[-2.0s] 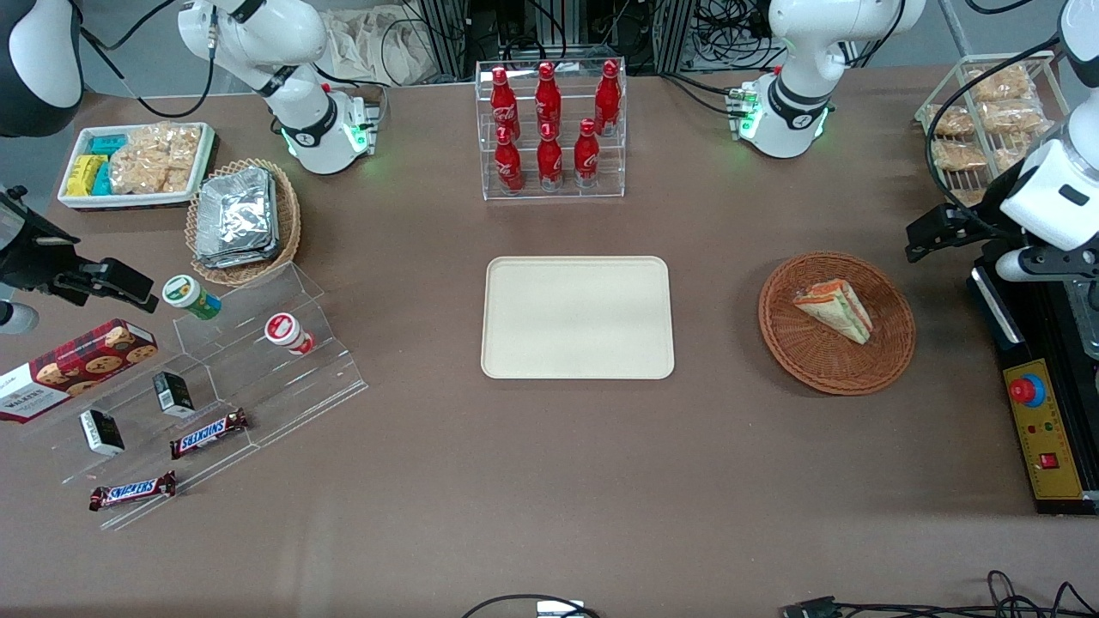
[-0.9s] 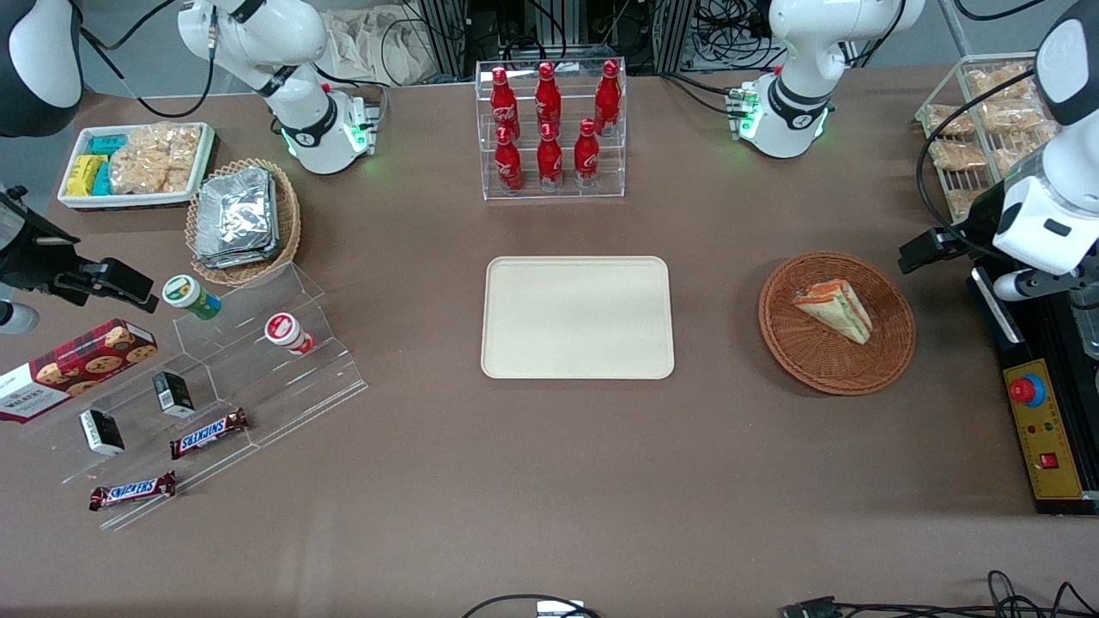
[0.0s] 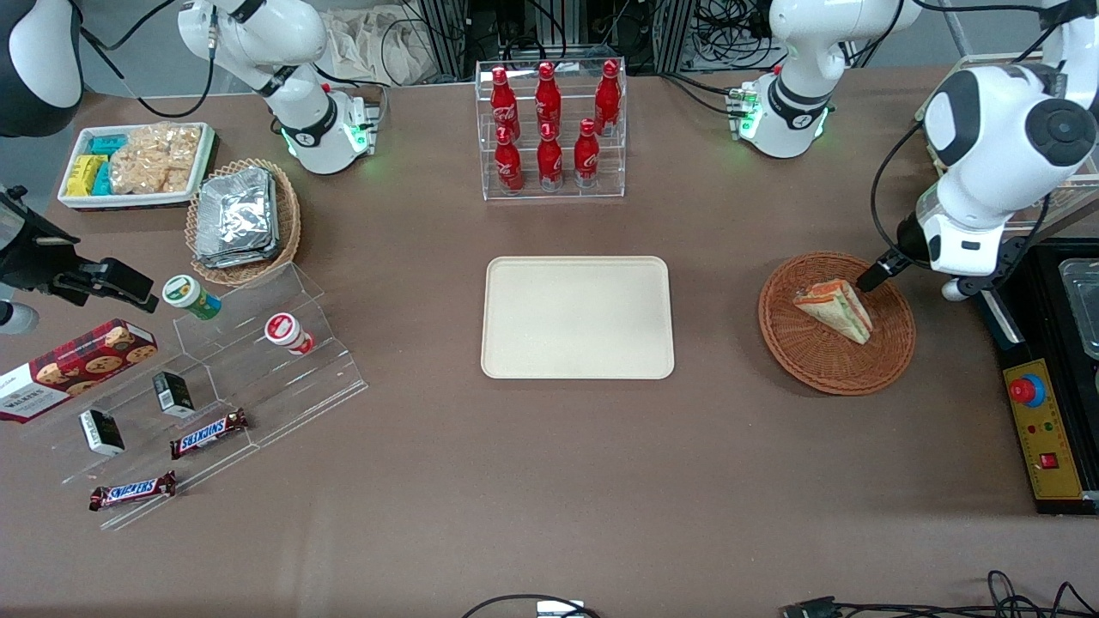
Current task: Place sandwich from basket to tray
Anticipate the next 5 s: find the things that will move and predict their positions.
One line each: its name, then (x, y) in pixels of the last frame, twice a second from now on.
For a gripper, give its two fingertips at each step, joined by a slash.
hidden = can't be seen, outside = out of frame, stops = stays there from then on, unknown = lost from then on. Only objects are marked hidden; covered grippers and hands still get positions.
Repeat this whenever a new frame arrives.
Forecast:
triangular sandwich: (836, 309) (836, 309) (836, 309) (836, 309) (836, 309) (836, 309) (844, 305) (866, 289) (879, 287) (830, 294) (771, 302)
gripper: (863, 286)/(900, 257) (847, 296)/(877, 266) (838, 306)/(865, 275) (830, 313)/(856, 282) (822, 317)/(846, 287) (824, 312)/(835, 299) (829, 303)/(841, 293) (856, 272)/(874, 269) (872, 265)/(891, 269) (861, 267)/(880, 272) (794, 269)/(813, 273)

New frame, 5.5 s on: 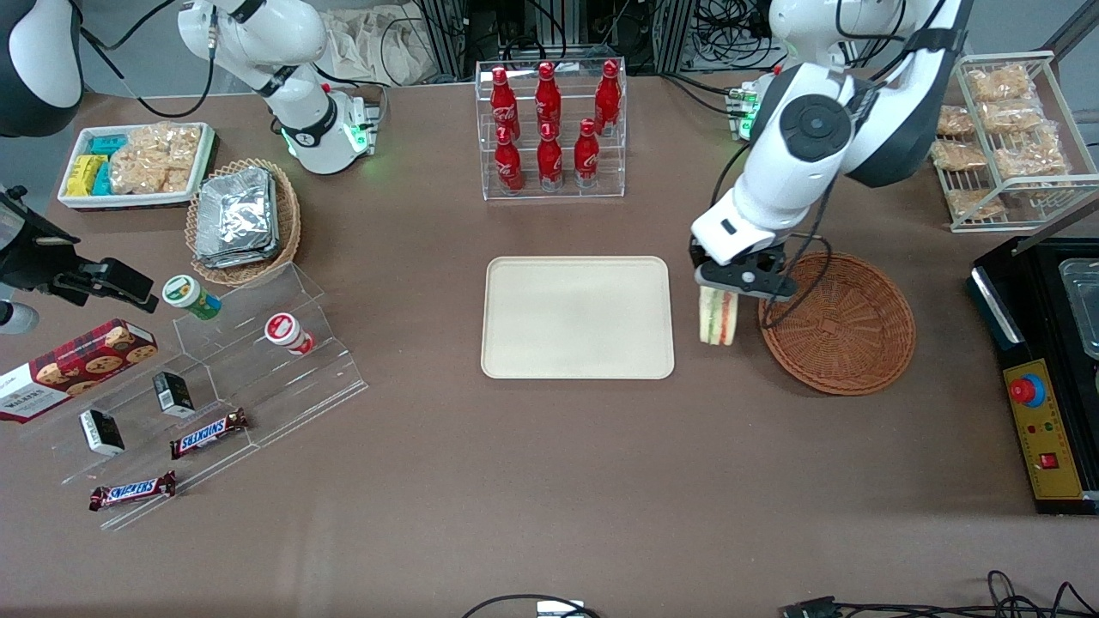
triangular sandwich: (718, 309) (677, 319) (637, 329) (628, 320) (627, 315) stops
gripper: (709, 279)/(728, 282) (660, 289)/(678, 293) (627, 302)/(643, 305) (620, 297)/(635, 299) (619, 292)/(636, 295) (608, 291)/(650, 297) (633, 318)/(681, 317) (687, 353)/(739, 339) (731, 363)/(784, 343) (746, 366)/(799, 346) (838, 333)/(898, 321)

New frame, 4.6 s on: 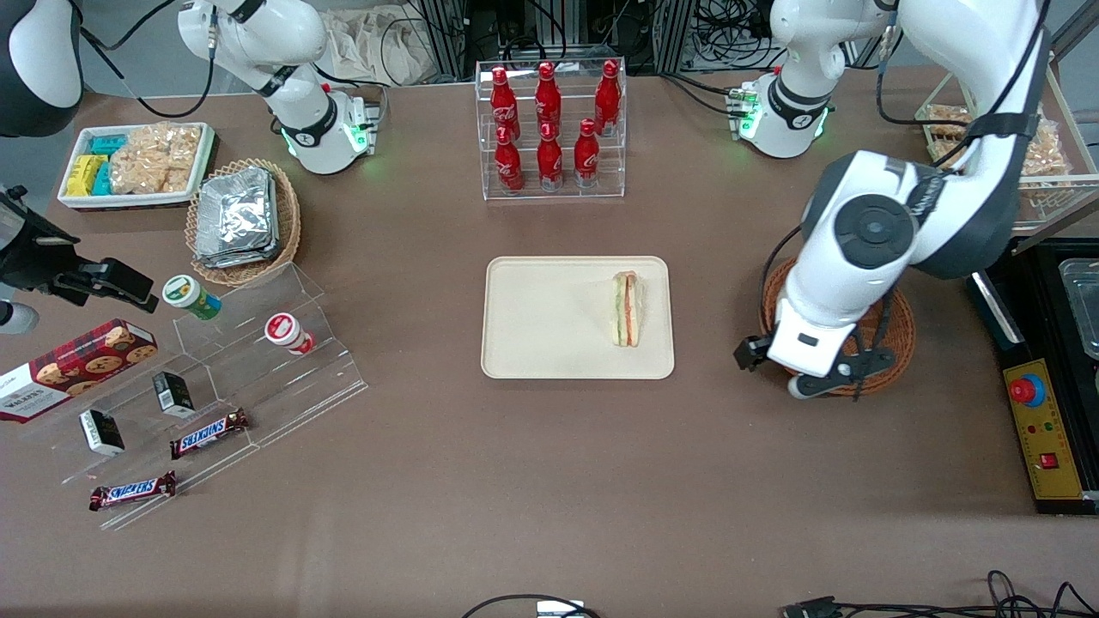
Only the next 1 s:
gripper: (754, 364)/(808, 345) (854, 325)/(916, 314) (902, 267)/(971, 265)

